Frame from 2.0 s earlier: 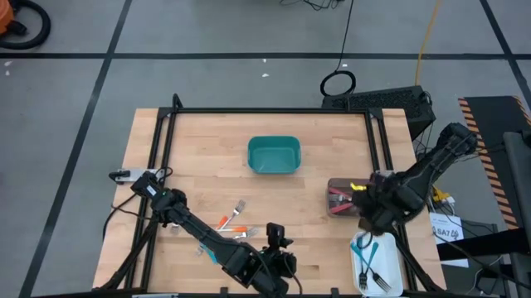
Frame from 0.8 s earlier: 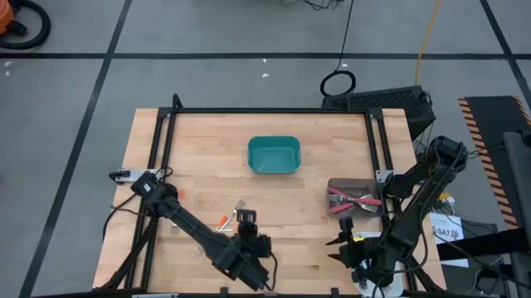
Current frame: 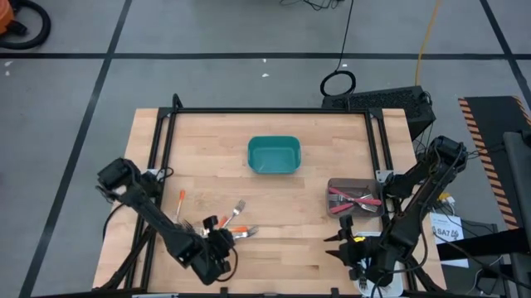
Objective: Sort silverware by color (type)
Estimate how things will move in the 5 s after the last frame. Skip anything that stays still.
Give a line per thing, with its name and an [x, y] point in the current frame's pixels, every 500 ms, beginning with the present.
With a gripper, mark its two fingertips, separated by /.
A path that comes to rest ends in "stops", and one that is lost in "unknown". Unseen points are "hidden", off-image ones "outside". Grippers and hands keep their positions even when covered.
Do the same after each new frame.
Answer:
pink-handled fork: [233, 238] [233, 238] [234, 238] [243, 239] [261, 234] [282, 231] [298, 233] [304, 229] [311, 239] [315, 251] [312, 251]
robot's left gripper: [233, 237]/[235, 244] [228, 237]/[232, 246] [231, 238]/[233, 246] [238, 237]/[239, 239] [256, 235]/[257, 238] [277, 230]/[278, 233] [296, 235]/[297, 238] [305, 225]/[306, 228] [313, 239]/[314, 242] [316, 249]/[316, 252] [318, 251]/[319, 254]
robot's right gripper: [325, 251]/[324, 241] [325, 251]/[323, 241] [325, 251]/[323, 241] [325, 251]/[323, 241] [325, 251]/[323, 241] [320, 242]/[320, 232] [312, 241]/[312, 231] [309, 243]/[310, 232] [306, 245]/[308, 234] [305, 255]/[304, 244] [302, 256]/[302, 245]

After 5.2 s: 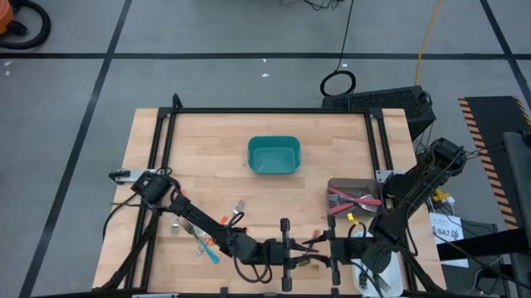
pink-handled fork: [309, 248] [312, 246] [324, 241] [343, 209] [355, 199] hidden hidden hidden hidden [355, 198] [355, 198]
robot's left gripper: [319, 251]/[319, 254] [315, 242]/[316, 245] [306, 238]/[307, 241] [292, 235]/[293, 238] [288, 231]/[289, 234] [288, 232]/[289, 235] [289, 231]/[290, 233] [289, 231]/[290, 233] [288, 230]/[288, 233] [283, 233]/[283, 235] [282, 232]/[282, 234]
robot's right gripper: [302, 254]/[301, 244] [303, 243]/[303, 241] [316, 242]/[316, 241] [333, 208]/[333, 207] [351, 189]/[352, 187] [360, 193]/[360, 191] [355, 196]/[356, 194] [355, 193]/[356, 191] [352, 198]/[356, 190] [338, 223]/[340, 214] [355, 254]/[355, 245]

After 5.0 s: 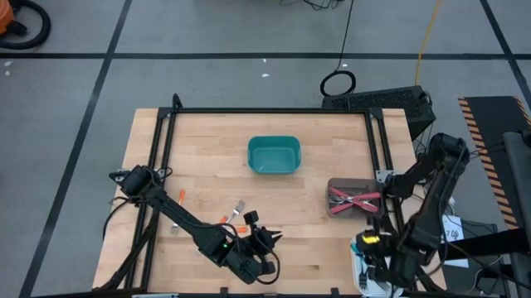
robot's left gripper: [282, 232]/[282, 234] [283, 228]/[284, 231] [283, 226]/[284, 229] [283, 226]/[284, 229] [283, 228]/[284, 230] [283, 228]/[284, 230] [279, 229]/[280, 231] [260, 222]/[261, 224] [251, 222]/[252, 225] [230, 229]/[230, 232] [227, 227]/[228, 233]
robot's right gripper: [355, 254]/[355, 245] [365, 256]/[367, 246] [360, 259]/[363, 248] [360, 258]/[363, 248] [355, 259]/[358, 248] [363, 249]/[363, 248] [358, 261]/[359, 258] [352, 255]/[352, 252] [354, 252]/[354, 249] [352, 252]/[352, 249] [351, 256]/[351, 253]

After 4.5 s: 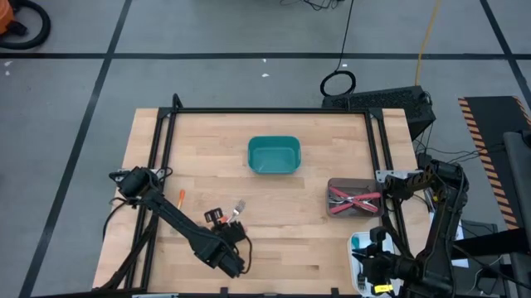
robot's left gripper: [228, 229]/[229, 232] [227, 227]/[228, 233] [226, 225]/[226, 231] [228, 229]/[228, 233] [228, 229]/[228, 230] [239, 229]/[239, 229] [248, 229]/[248, 229] [251, 230]/[251, 231] [254, 232]/[254, 232] [256, 233]/[256, 233] [260, 234]/[260, 234]
robot's right gripper: [352, 252]/[352, 249] [351, 256]/[351, 253] [351, 257]/[351, 254] [351, 257]/[351, 254] [351, 257]/[351, 254] [349, 257]/[349, 254] [346, 256]/[346, 253] [314, 241]/[315, 238] [286, 241]/[286, 233] [272, 239]/[272, 229] [272, 234]/[272, 233]

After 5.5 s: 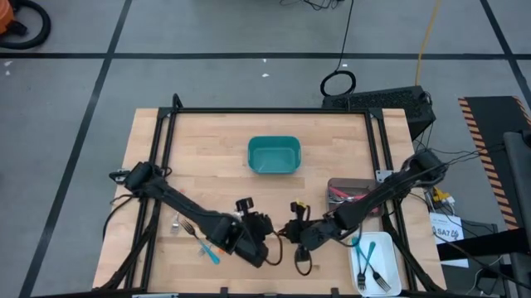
orange-handled fork: [256, 233] [285, 222] [290, 190] [284, 165] [283, 156] [280, 156] [278, 161] stops
robot's left gripper: [265, 220]/[267, 226] [259, 220]/[261, 226] [255, 219]/[256, 225] [256, 219]/[257, 225] [256, 219]/[257, 224] [256, 219]/[257, 224] [256, 218]/[258, 224] [256, 219]/[258, 224] [256, 218]/[258, 224] [239, 217]/[243, 221] [244, 223]/[248, 227]
robot's right gripper: [277, 233]/[277, 233] [301, 217]/[301, 217] [312, 180]/[312, 180] [306, 162]/[306, 161] [303, 153]/[303, 153] [298, 151]/[298, 151] [295, 150]/[296, 146] [305, 161]/[307, 150] [321, 209]/[320, 198] [326, 241]/[324, 231] [325, 245]/[323, 235]

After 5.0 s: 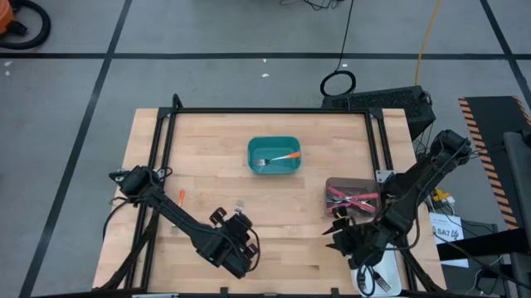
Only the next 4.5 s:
robot's left gripper: [244, 223]/[248, 227] [236, 215]/[240, 219] [238, 207]/[239, 212] [242, 198]/[241, 203] [236, 203]/[235, 207] [241, 194]/[239, 202] [242, 195]/[240, 204] [241, 199]/[239, 205] [237, 206]/[237, 206] [244, 205]/[244, 205]

